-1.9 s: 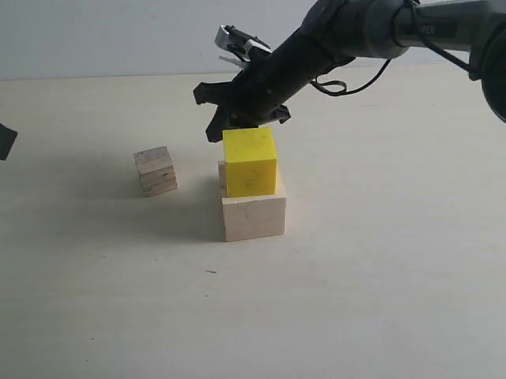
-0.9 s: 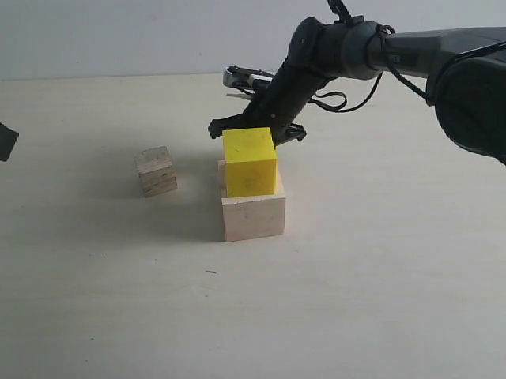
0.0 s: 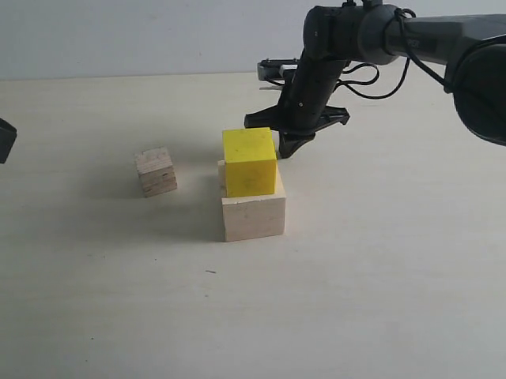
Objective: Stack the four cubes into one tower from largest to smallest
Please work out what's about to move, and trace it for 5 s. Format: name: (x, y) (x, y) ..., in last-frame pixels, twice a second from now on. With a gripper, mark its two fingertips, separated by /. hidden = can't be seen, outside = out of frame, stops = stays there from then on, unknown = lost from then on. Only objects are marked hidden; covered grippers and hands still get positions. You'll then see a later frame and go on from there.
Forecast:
yellow cube: (250, 162) (250, 162) (250, 162) (250, 162) (250, 163) (250, 163) (250, 163) (250, 163) (248, 169) (244, 179) (240, 181)
large wooden cube: (252, 201) (252, 201) (252, 201) (252, 201) (252, 202) (252, 202) (252, 202) (252, 202) (251, 203) (242, 206) (228, 210)
robot's left gripper: (8, 138)/(9, 138) (16, 131)/(17, 131) (15, 130)/(16, 131) outside outside outside outside outside outside stops
robot's right gripper: (284, 154)/(284, 154) (276, 148)/(276, 148) (253, 142)/(253, 142) (220, 150)/(221, 150) (222, 166)/(223, 166) (251, 167)/(251, 166) (276, 155)/(276, 155) (301, 131)/(301, 131) (299, 180)/(299, 180) (268, 183)/(268, 183) (239, 171)/(239, 172)

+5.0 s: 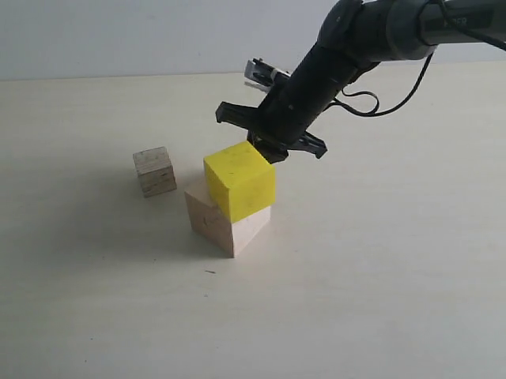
robot's left gripper: outside (9, 119)/(9, 119) (12, 121)/(12, 121) (11, 120)/(12, 121) (11, 120)/(12, 121) (0, 114)/(1, 114) outside outside (8, 140)/(8, 141) stops
robot's right gripper: (239, 171)/(239, 172) (265, 115)/(265, 115) (210, 151)/(210, 151) (231, 161)/(231, 161) (265, 169)/(265, 169) (311, 159)/(311, 159) (335, 127)/(335, 127) (311, 191)/(311, 191) (298, 200)/(298, 200) (288, 209)/(288, 209) (269, 197)/(269, 197)

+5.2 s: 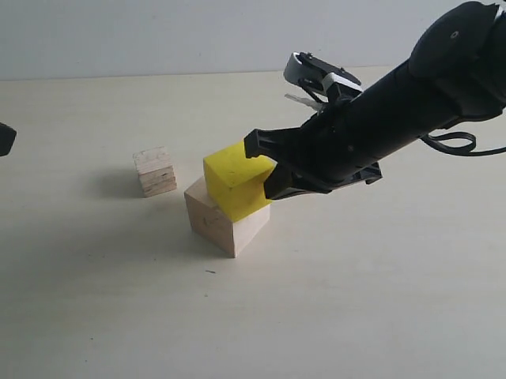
yellow cube: (239, 181) (233, 174) (232, 173) stops
robot's right gripper: (266, 192)/(266, 192) (255, 188)/(256, 188) (252, 195)/(252, 195) (249, 189)/(249, 189) (250, 189)/(250, 189) (260, 180)/(260, 180) (261, 179)/(261, 179) (279, 209)/(280, 209) (266, 233)/(266, 233) (254, 240)/(254, 240) (237, 237)/(238, 237)

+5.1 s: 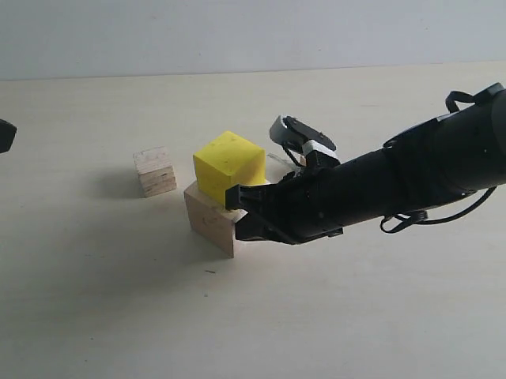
yellow cube: (229, 171) (229, 171) (229, 171) (229, 171) (236, 163) (246, 159) (246, 159) (246, 159) (246, 159) (245, 159) (241, 161)
large wooden cube: (228, 210) (228, 210) (228, 210) (228, 210) (235, 201) stops
robot's left gripper: (10, 137)/(11, 137) (49, 188)/(49, 189) (156, 252)/(156, 252) (186, 218)/(187, 218) (199, 204)/(200, 204) (202, 172)/(202, 172) (180, 144)/(180, 144) (175, 179)/(175, 179) (176, 164)/(177, 164) (166, 186)/(166, 186) (166, 186)/(166, 186)
robot's right gripper: (236, 234)/(237, 234) (255, 211)/(256, 211) (344, 139)/(344, 139) (402, 126)/(403, 126) (424, 141)/(425, 141) (426, 154)/(426, 154) (437, 133)/(437, 133) (345, 155)/(345, 155) (311, 149)/(311, 149) (280, 166)/(280, 166) (270, 168)/(271, 168)

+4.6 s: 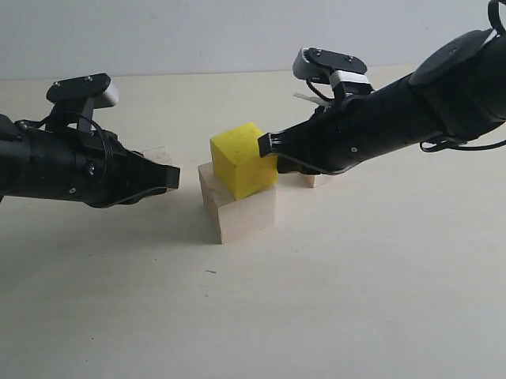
yellow cube: (244, 159) (240, 161) (236, 162) (233, 163) (227, 164) (226, 164) (226, 164) (230, 163) (233, 162) (235, 160) (237, 159)
robot's left gripper: (166, 186)/(166, 186) (166, 186)/(166, 186) (166, 186)/(167, 186) (167, 187)/(168, 187) (170, 189)/(170, 189) (192, 180)/(192, 180) (196, 184)/(197, 184) (206, 178)/(207, 178) (208, 174)/(208, 174) (206, 166)/(207, 166) (205, 160)/(205, 160)
robot's right gripper: (278, 167)/(278, 167) (269, 166)/(270, 166) (261, 162)/(262, 162) (257, 155)/(257, 155) (253, 141)/(254, 141) (280, 124)/(281, 124) (290, 123)/(290, 123) (287, 127)/(288, 127) (281, 132)/(282, 132) (281, 132)/(281, 132) (286, 141)/(286, 141)

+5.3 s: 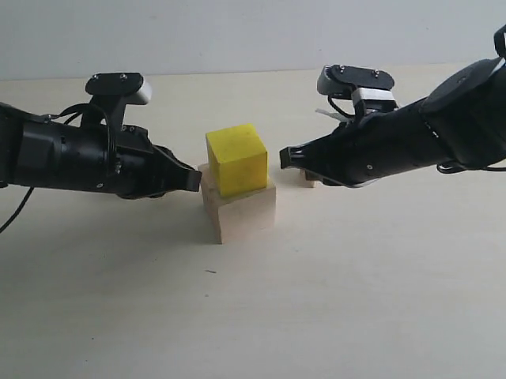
robot's left gripper: (193, 178)/(193, 178) (172, 204)/(173, 204) (201, 254)/(201, 254) (205, 234)/(206, 234) (206, 213)/(207, 214) (210, 198)/(211, 198) (209, 177)/(209, 177) (195, 157)/(195, 157) (182, 132)/(183, 132) stops
robot's right gripper: (307, 175)/(307, 175) (326, 204)/(326, 204) (325, 207)/(328, 207) (325, 208)/(327, 208) (323, 213)/(326, 213) (322, 217)/(325, 217) (322, 214)/(325, 214) (292, 208)/(321, 203) (261, 227)/(287, 222) (250, 215)/(275, 211) (246, 211)/(272, 206)

